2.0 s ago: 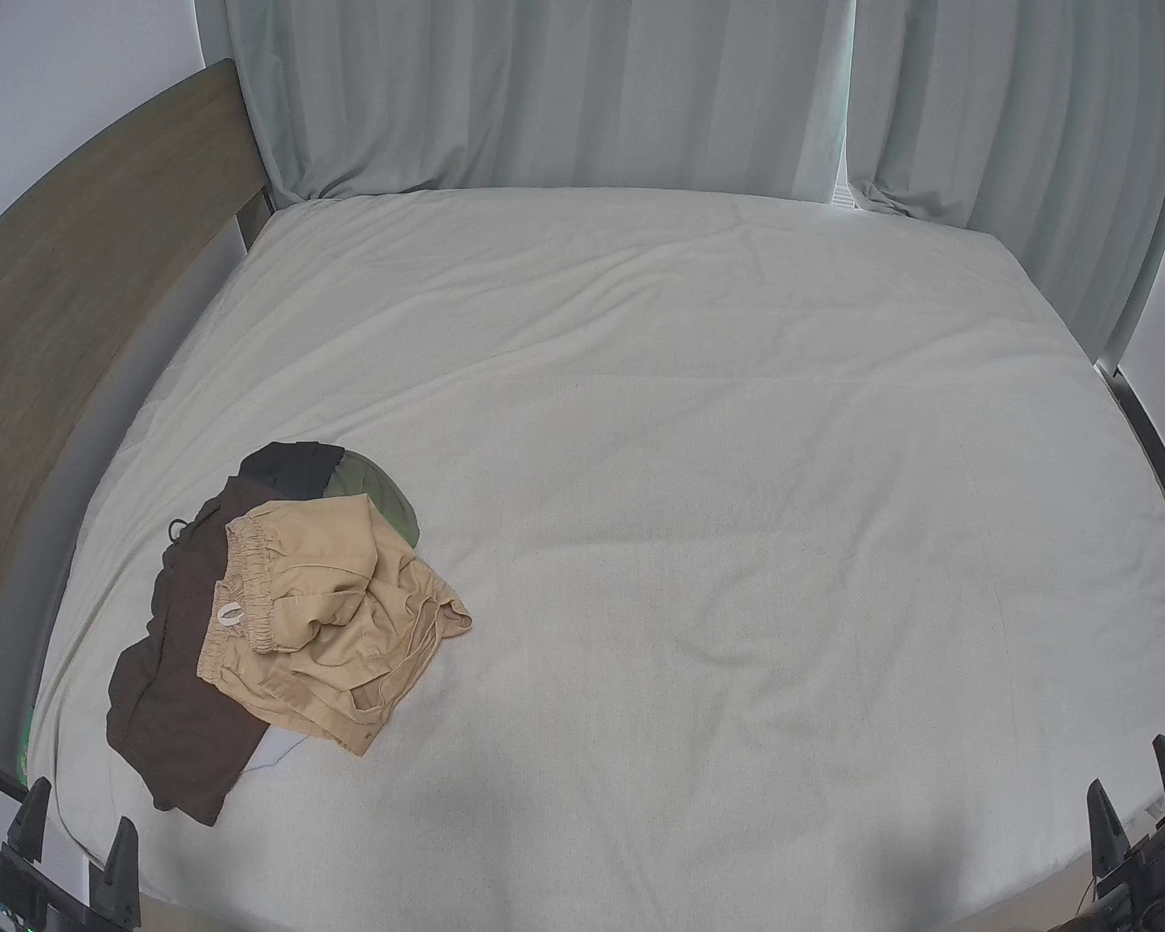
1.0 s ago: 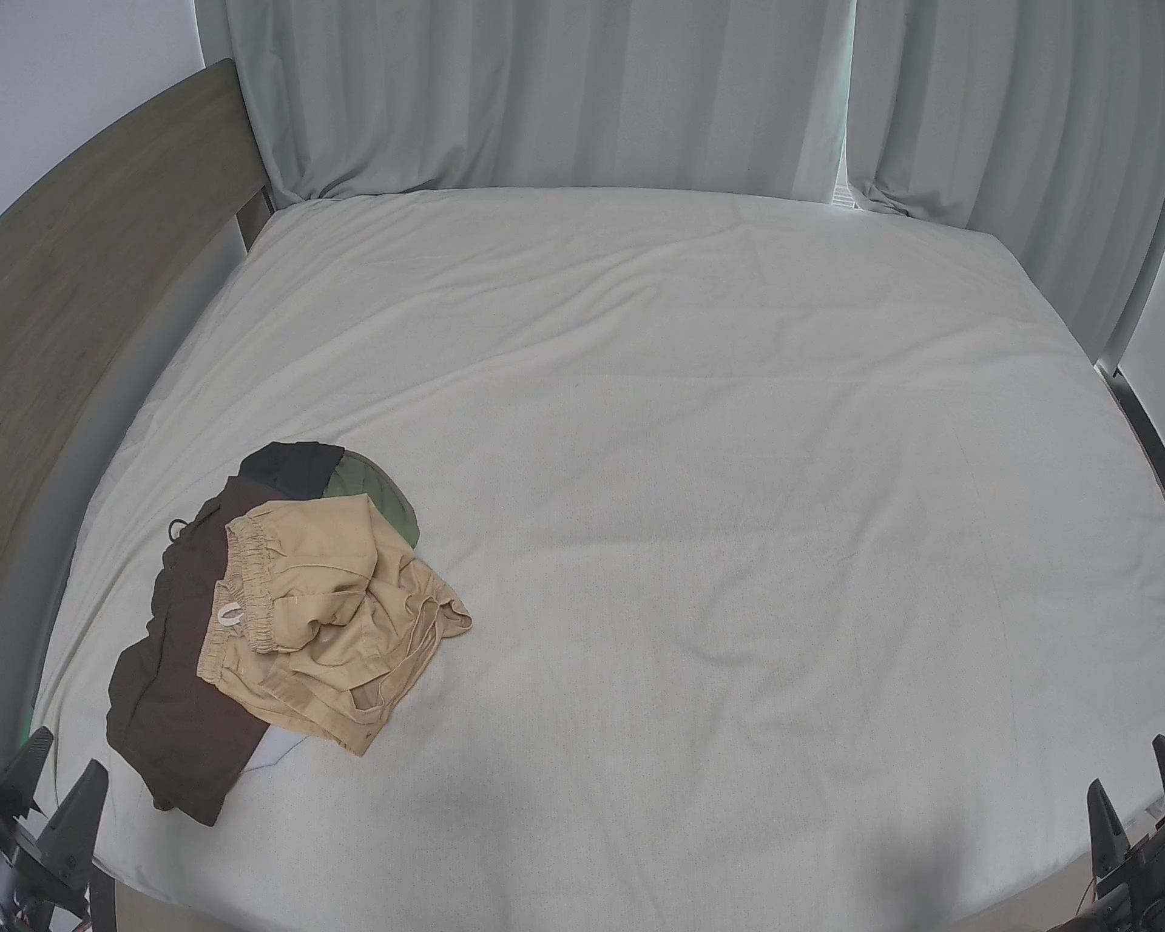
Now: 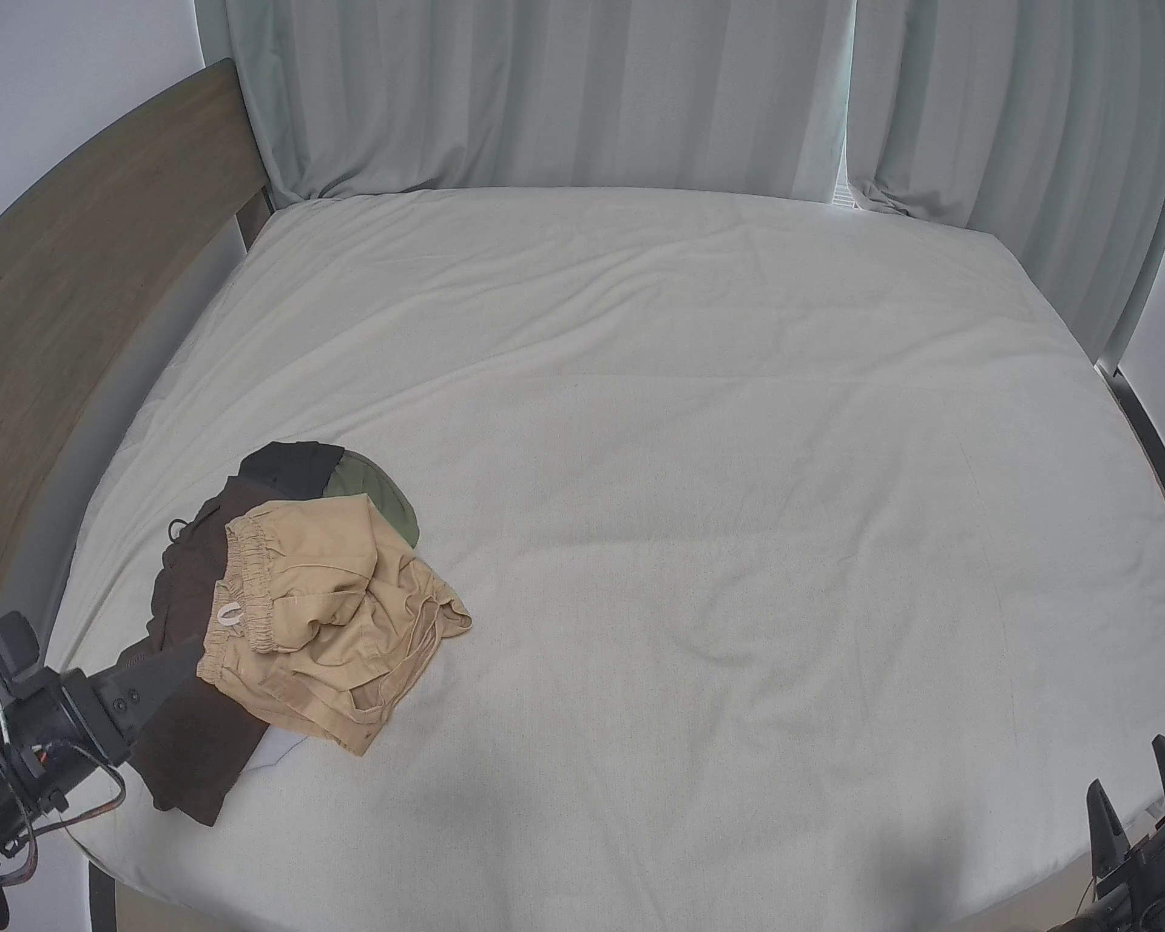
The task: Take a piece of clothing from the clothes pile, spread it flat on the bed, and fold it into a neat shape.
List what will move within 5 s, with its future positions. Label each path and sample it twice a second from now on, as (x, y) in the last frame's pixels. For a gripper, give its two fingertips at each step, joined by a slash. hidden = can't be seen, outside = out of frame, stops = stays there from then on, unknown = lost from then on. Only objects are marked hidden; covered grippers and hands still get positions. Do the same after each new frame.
robot's left gripper: (147, 655)/(194, 643) (164, 614)/(207, 595) (183, 593)/(226, 568) (211, 598)/(256, 577) (246, 599)/(290, 579) (273, 571)/(315, 550) (293, 566)/(336, 547) (315, 577)/(323, 574) (305, 564)/(307, 563) (300, 543)/(302, 542) (297, 555)/(299, 555)

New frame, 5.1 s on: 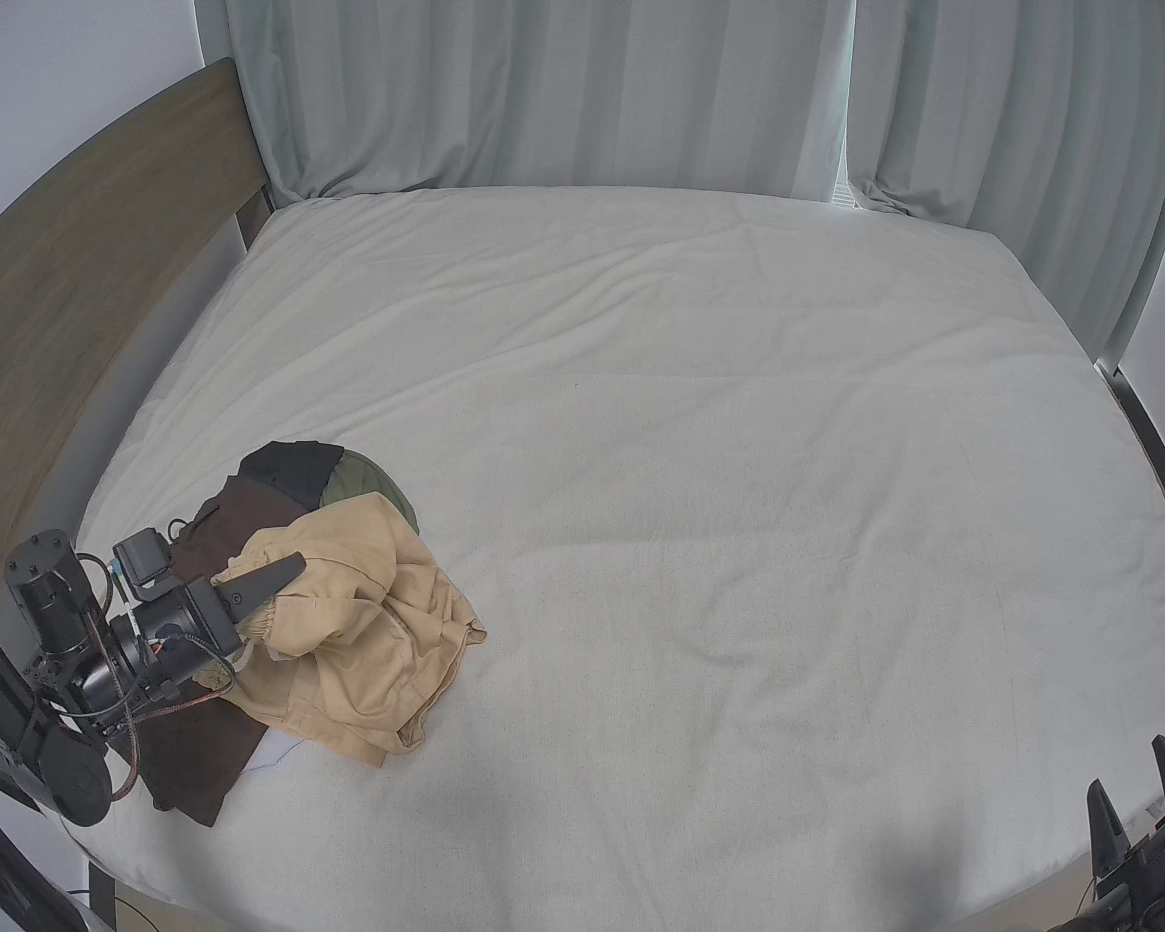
tan drawstring shorts: (342, 628) (346, 628) (367, 619) (388, 610) (501, 593) (615, 575) (655, 592) (744, 552) (832, 513) (801, 470) (717, 537)
robot's left gripper: (296, 559)/(298, 558) (306, 539)/(308, 536) (357, 472)/(358, 469) (391, 425)/(393, 420) (474, 350)/(477, 344) (602, 265)/(605, 257) (754, 278)/(758, 271) (863, 259)/(868, 252) (959, 134)/(963, 126) (883, 142)/(886, 133) (718, 370)/(722, 364)

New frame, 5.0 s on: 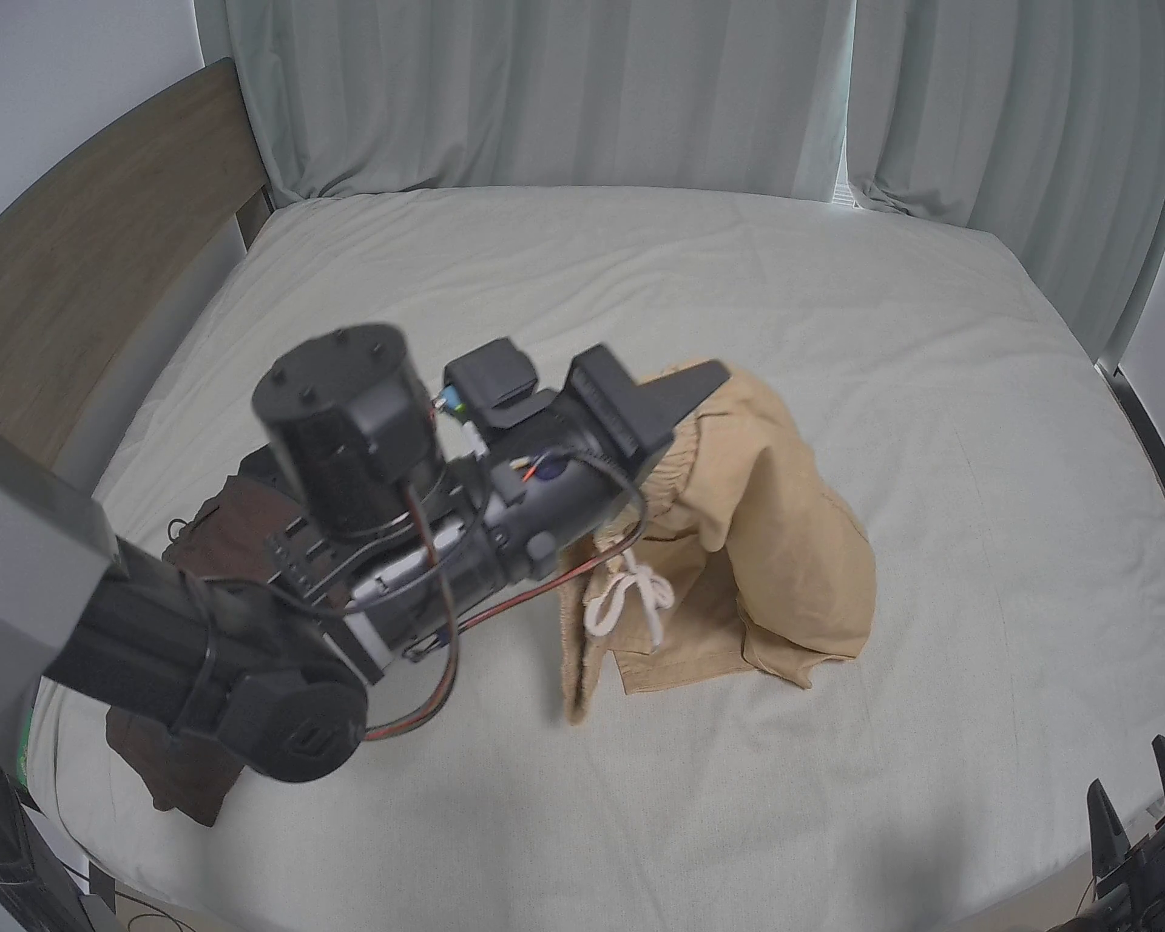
tan drawstring shorts: (717, 537) (674, 585) (653, 608) (629, 608) (625, 609) (621, 610) (616, 607) (604, 599) (599, 600) stops
robot's left gripper: (718, 370)/(722, 364) (576, 480)/(580, 479) (499, 548)/(503, 548) (429, 537)/(433, 538) (422, 541)/(426, 542) (422, 540)/(426, 541) (426, 535)/(429, 536) (426, 493)/(430, 495) (420, 483)/(424, 485) (405, 497)/(409, 498) (401, 507)/(404, 508)
robot's right gripper: (1100, 776)/(1159, 735) (1100, 776)/(1159, 735) (1100, 776)/(1159, 735) (1099, 777)/(1159, 734) (1099, 777)/(1159, 734) (1106, 770)/(1164, 728) outside (1155, 547)/(1162, 535) (1015, 396)/(1042, 419) (902, 468)/(941, 495) (858, 543)/(901, 568)

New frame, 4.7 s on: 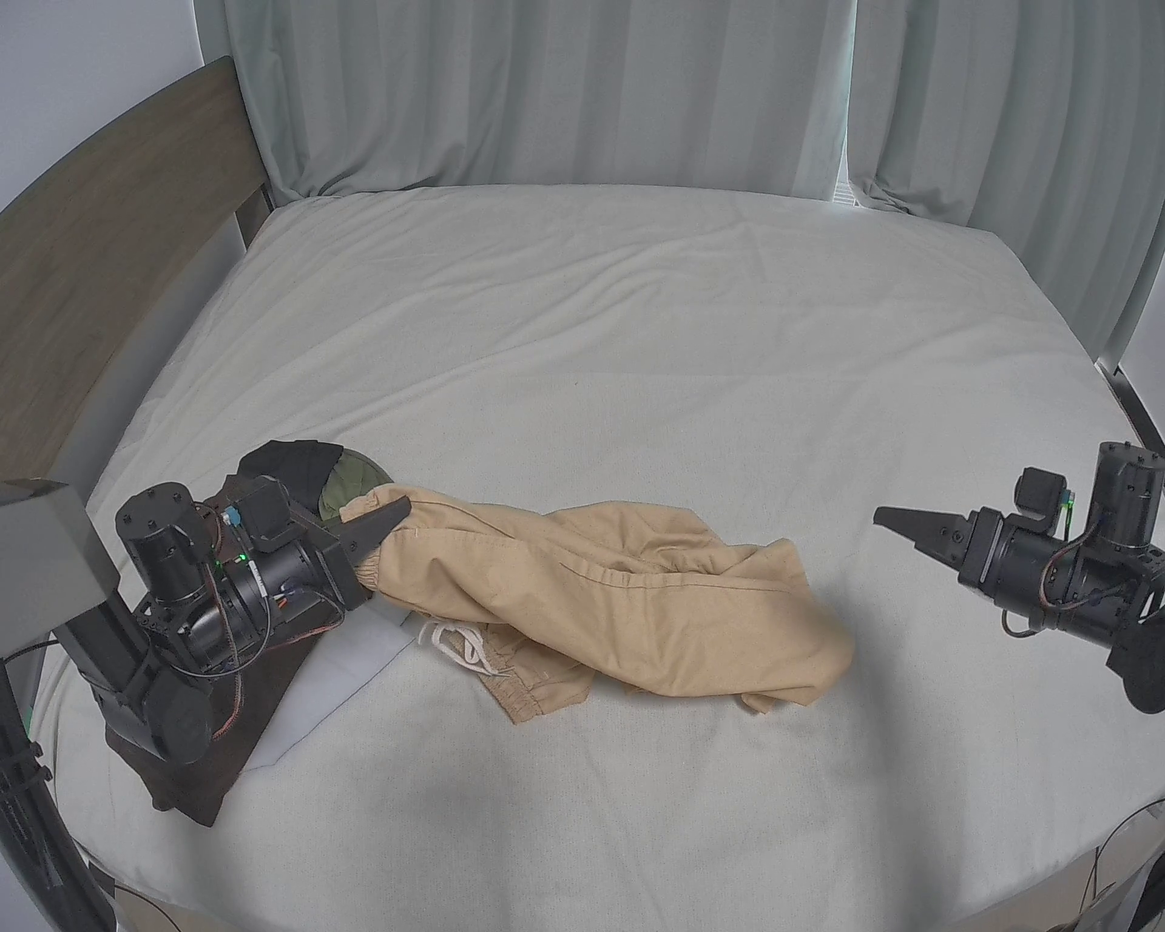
tan drawstring shorts: (593, 601) (592, 602) (592, 603) (592, 604) (593, 604) (593, 604) (591, 603) (591, 595) (594, 575) (597, 555) (600, 544)
robot's left gripper: (401, 500)/(404, 502) (401, 507)/(405, 508) (400, 505)/(404, 506) (403, 506)/(407, 507) (404, 510)/(408, 512) (405, 508)/(409, 509) (405, 501)/(408, 503) (406, 502)/(409, 504) (410, 485)/(414, 487) (402, 402)/(405, 403) (388, 363)/(391, 364)
robot's right gripper: (881, 508)/(921, 535) (846, 558)/(890, 583) (813, 586)/(855, 613) (769, 601)/(806, 631) (799, 550)/(825, 581) (796, 559)/(822, 590) (761, 579)/(789, 606) (770, 588)/(775, 593) (783, 565)/(785, 566) (822, 498)/(823, 500) (850, 456)/(851, 458)

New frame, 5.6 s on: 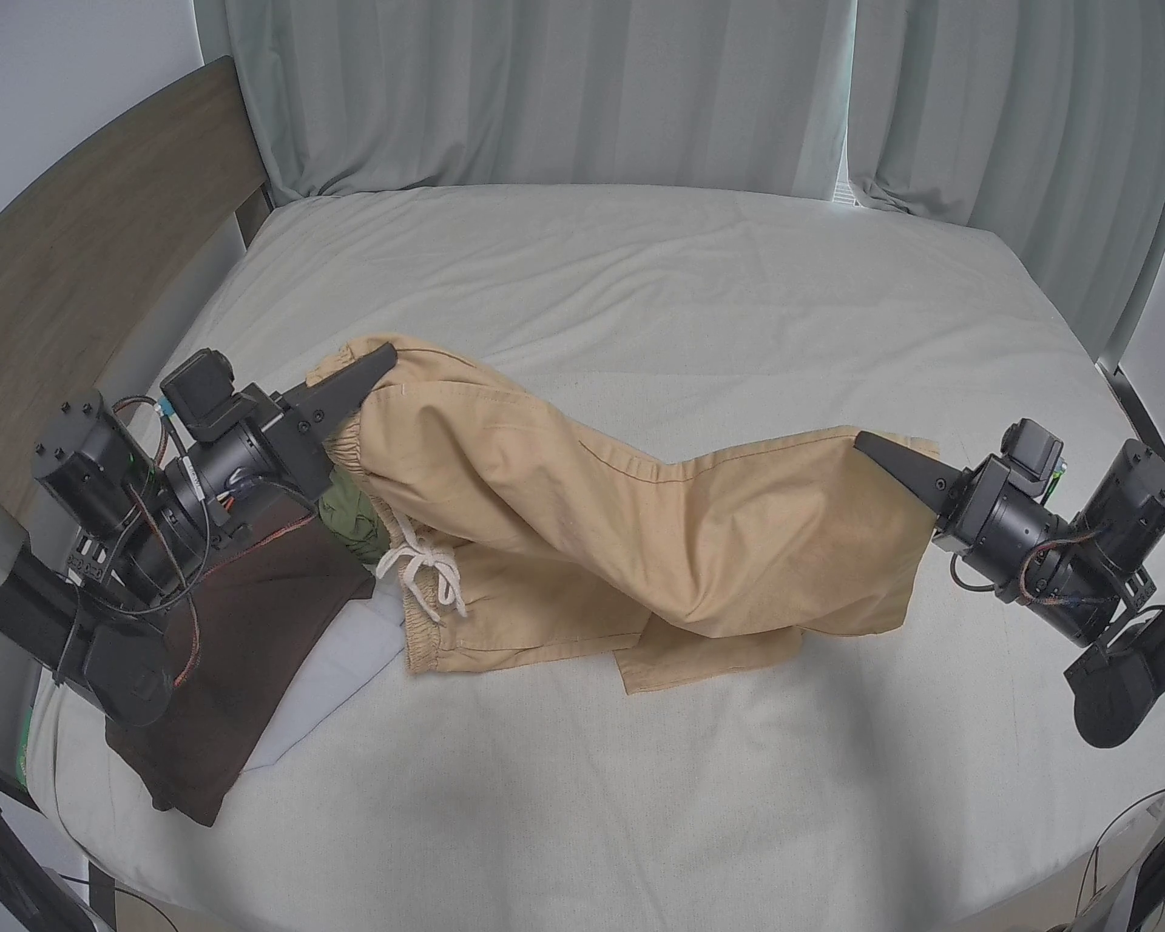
tan drawstring shorts: (604, 533) (610, 517) (620, 506) (631, 499) (631, 502) (628, 505) (624, 507) stops
robot's left gripper: (384, 349)/(387, 350) (374, 332)/(377, 333) (359, 331)/(362, 332) (364, 364)/(367, 365) (353, 388)/(356, 389) (354, 391)/(357, 392) (359, 389)/(362, 389) (378, 375)/(381, 374) (397, 376)/(400, 375) (405, 378)/(407, 377) (403, 385)/(406, 384)
robot's right gripper: (864, 434)/(864, 435) (882, 404)/(882, 406) (909, 374)/(908, 375) (929, 361)/(929, 362) (932, 370)/(933, 372) (930, 375)/(931, 377) (909, 386)/(910, 388) (878, 363)/(879, 364) (858, 371)/(860, 372) (847, 365)/(848, 366) (837, 367)/(838, 368)

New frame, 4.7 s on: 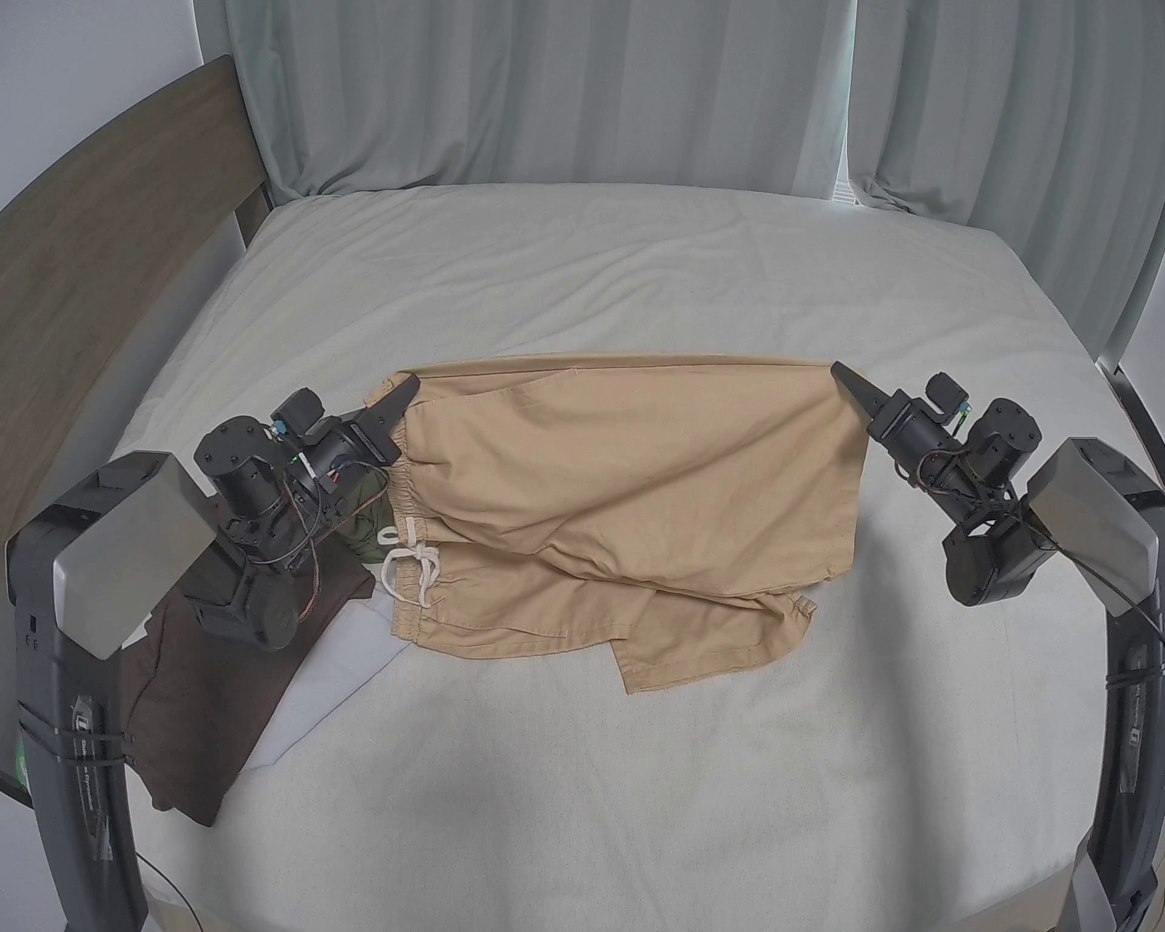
tan drawstring shorts: (619, 504) (615, 506) (615, 541) (615, 541) (615, 541) (615, 541) (615, 541) (615, 541) (617, 542) (620, 545) (626, 552)
robot's left gripper: (405, 381)/(408, 380) (401, 385)/(403, 384) (383, 405)/(425, 384) (371, 449)/(413, 426) (345, 491)/(397, 490) (354, 544)/(412, 561) (363, 576)/(422, 592) stops
robot's right gripper: (843, 364)/(844, 365) (836, 365)/(837, 365) (828, 356)/(852, 374) (833, 416)/(863, 432) (837, 524)/(874, 530) (814, 594)/(857, 593) (782, 634)/(825, 636) (759, 651)/(804, 651) (764, 645)/(766, 645) (788, 658)/(790, 658) (840, 647)/(842, 647)

